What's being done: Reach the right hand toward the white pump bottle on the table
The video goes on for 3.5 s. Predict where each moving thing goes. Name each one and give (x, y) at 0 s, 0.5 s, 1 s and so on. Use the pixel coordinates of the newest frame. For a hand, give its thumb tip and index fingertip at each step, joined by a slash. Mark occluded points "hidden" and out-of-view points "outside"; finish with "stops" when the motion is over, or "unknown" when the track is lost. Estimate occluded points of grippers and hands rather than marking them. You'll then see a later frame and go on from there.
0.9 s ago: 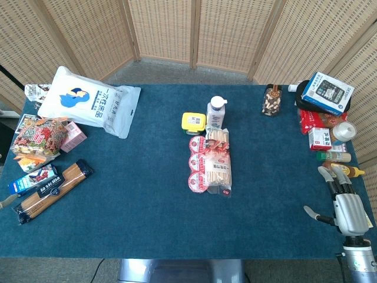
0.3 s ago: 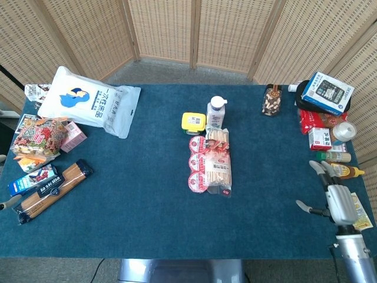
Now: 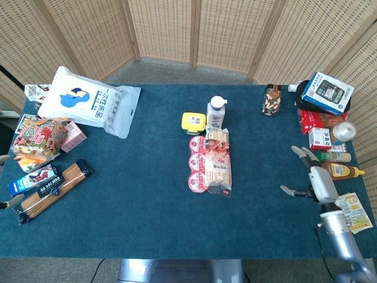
left hand: (23, 196)/(10, 157) (30, 191)/(18, 152) (35, 189)/(23, 150) (37, 188)/(24, 151) (36, 187)/(23, 150) stops
right hand: (281, 187)/(292, 147) (258, 163)/(268, 126) (244, 144)/(254, 109) (237, 127)/(249, 94) (225, 125)/(236, 93) (214, 123)/(228, 93) (213, 121)/(226, 104) (219, 117)/(229, 99)

